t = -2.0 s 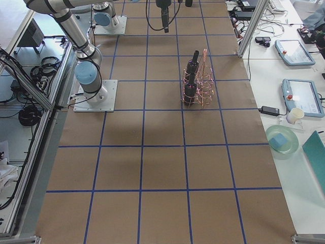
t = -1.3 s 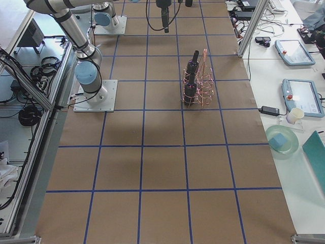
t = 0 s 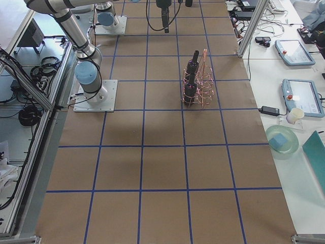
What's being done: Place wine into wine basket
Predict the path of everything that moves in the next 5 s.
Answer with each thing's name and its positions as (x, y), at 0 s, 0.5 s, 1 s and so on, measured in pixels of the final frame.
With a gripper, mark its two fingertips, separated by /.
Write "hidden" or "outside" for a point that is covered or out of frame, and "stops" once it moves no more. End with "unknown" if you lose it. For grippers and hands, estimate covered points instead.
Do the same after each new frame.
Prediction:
dark wine bottle: (189, 1) (189, 1) (189, 1) (189, 1) (189, 1) (189, 1) (189, 1) (189, 1) (189, 1) (188, 5) (187, 10)

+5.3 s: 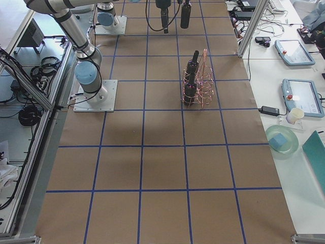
dark wine bottle: (186, 14) (179, 18) (171, 21) (167, 24) (166, 25) stops
robot's left gripper: outside/(189, 1) (179, 6)/(179, 8) (172, 10)/(173, 12) (170, 11)/(171, 13) (169, 12)/(170, 14) (168, 12)/(169, 15) outside/(174, 4) outside outside stops
robot's right gripper: (167, 24)/(166, 33) (167, 24)/(166, 33) (167, 24)/(166, 33) (167, 24)/(166, 33) (167, 24)/(166, 33) (167, 24)/(166, 33) (168, 23)/(168, 32) (170, 25)/(171, 34) (173, 12)/(173, 21) (169, 1)/(168, 9) outside/(163, 7)

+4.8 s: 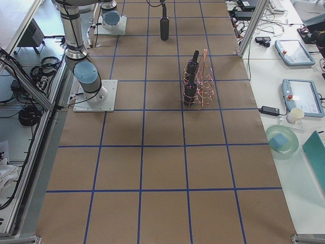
dark wine bottle: (165, 26) (165, 26) (165, 26) (165, 26) (165, 26) (165, 27) (166, 34) (166, 41) (174, 49) (183, 58) (191, 66)
robot's right gripper: outside/(164, 7) (163, 0)/(162, 8) (164, 5)/(164, 12) (165, 8)/(165, 15) (165, 11)/(165, 15) (165, 10)/(165, 13) (169, 10)/(169, 12) (166, 21)/(167, 24) (172, 36)/(174, 38) (182, 41)/(184, 44) (193, 50)/(196, 53)

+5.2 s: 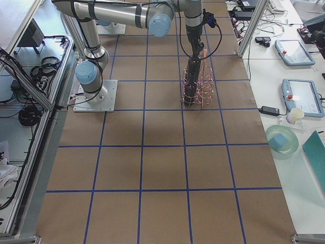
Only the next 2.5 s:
robot's right gripper: (194, 51)/(197, 55) (195, 53)/(198, 57) (194, 51)/(200, 59) (191, 39)/(197, 50) (180, 21)/(182, 31) (176, 17)/(176, 27)

